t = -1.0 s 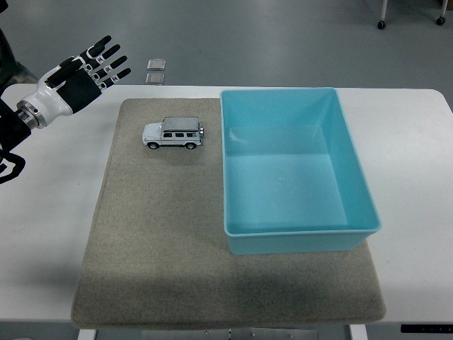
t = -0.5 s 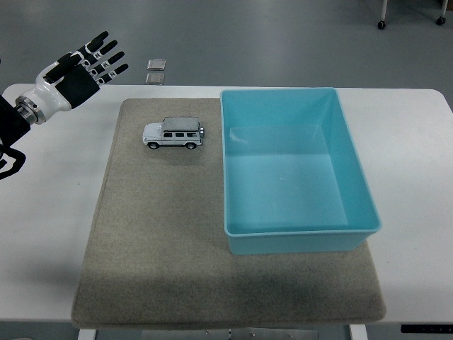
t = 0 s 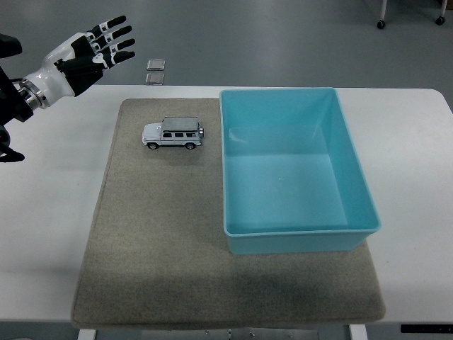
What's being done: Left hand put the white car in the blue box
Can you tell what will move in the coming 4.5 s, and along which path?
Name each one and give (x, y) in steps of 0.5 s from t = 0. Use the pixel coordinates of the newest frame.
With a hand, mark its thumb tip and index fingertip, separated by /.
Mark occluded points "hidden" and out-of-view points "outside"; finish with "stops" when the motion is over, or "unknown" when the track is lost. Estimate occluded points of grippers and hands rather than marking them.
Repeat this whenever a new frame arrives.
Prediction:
white toy car: (173, 133) (173, 133) (173, 133) (173, 130) (170, 110) (201, 90) (249, 111) (273, 156) (275, 164) (275, 164)
black and white robot hand: (127, 55)/(125, 18) (159, 139)/(174, 81) (169, 154)/(192, 105) (177, 146)/(196, 113) (176, 124)/(191, 94) (205, 105)/(223, 74) (251, 126)/(272, 96) (265, 158)/(303, 110) (250, 103)/(269, 38) (171, 42)/(175, 11)

